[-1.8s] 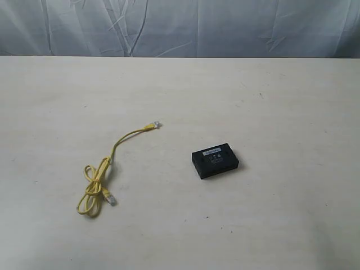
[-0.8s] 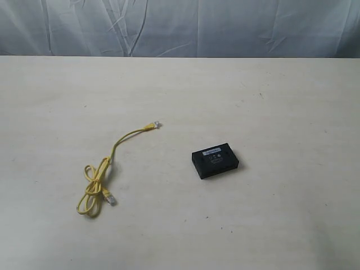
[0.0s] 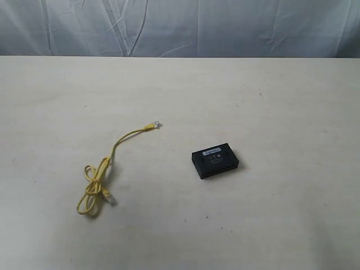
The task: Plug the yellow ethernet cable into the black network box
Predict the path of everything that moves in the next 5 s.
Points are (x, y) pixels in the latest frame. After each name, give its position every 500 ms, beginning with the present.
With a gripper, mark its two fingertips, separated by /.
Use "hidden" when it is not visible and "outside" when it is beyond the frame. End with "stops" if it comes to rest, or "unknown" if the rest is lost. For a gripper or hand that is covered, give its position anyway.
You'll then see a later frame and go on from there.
yellow ethernet cable: (104, 174) (104, 174) (104, 174) (104, 174) (93, 189) (83, 204) (75, 214) (79, 207) stops
robot's left gripper: outside (101, 116)/(101, 116) (135, 123)/(136, 126) (135, 131)/(138, 138) (127, 133)/(127, 134) (106, 158)/(107, 159) (107, 158)/(108, 159) (114, 148)/(114, 150) stops
robot's right gripper: outside outside outside outside outside outside outside outside (289, 134)/(289, 134) (226, 177)/(226, 177) (207, 184)/(207, 184)

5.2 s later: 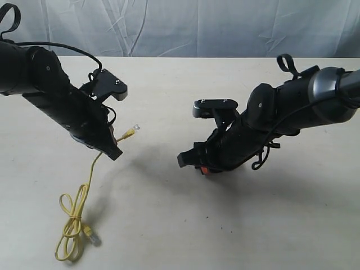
yellow ethernet cable: (79, 206) (90, 210) (132, 211) (129, 206) (118, 205) (118, 216) (132, 222) (138, 222) (139, 221) (141, 219) (142, 218)
black network box: (214, 157) (214, 154) (220, 152) (220, 154) (219, 158) stops
robot's left gripper: (114, 147)/(115, 148) (127, 152)/(128, 154) (174, 165)/(175, 167) (165, 154)/(166, 155) (145, 146)/(146, 147) (162, 170)/(163, 171) (176, 177)/(177, 179) (181, 177)/(181, 179) (182, 175)/(183, 176) stops
robot's right gripper: (202, 173)/(202, 173) (200, 140)/(200, 140) (238, 138)/(238, 138) (238, 147)/(238, 147) (238, 148)/(238, 148) (243, 139)/(243, 139) (240, 140)/(240, 140) (234, 142)/(234, 142) (224, 147)/(224, 147) (224, 147)/(224, 147) (238, 142)/(238, 142)

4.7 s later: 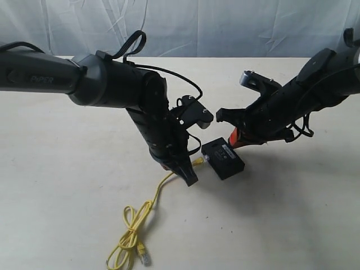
robot's left gripper: (183, 173)/(184, 174) (183, 172)/(184, 174) (181, 173)/(182, 174) (181, 162)/(186, 173) (79, 79)/(79, 79) outside outside stops
robot's right gripper: (228, 145)/(228, 145) (233, 152)/(233, 152) (226, 153)/(226, 153) (242, 138)/(242, 138) (316, 105)/(316, 105) outside outside outside outside outside outside

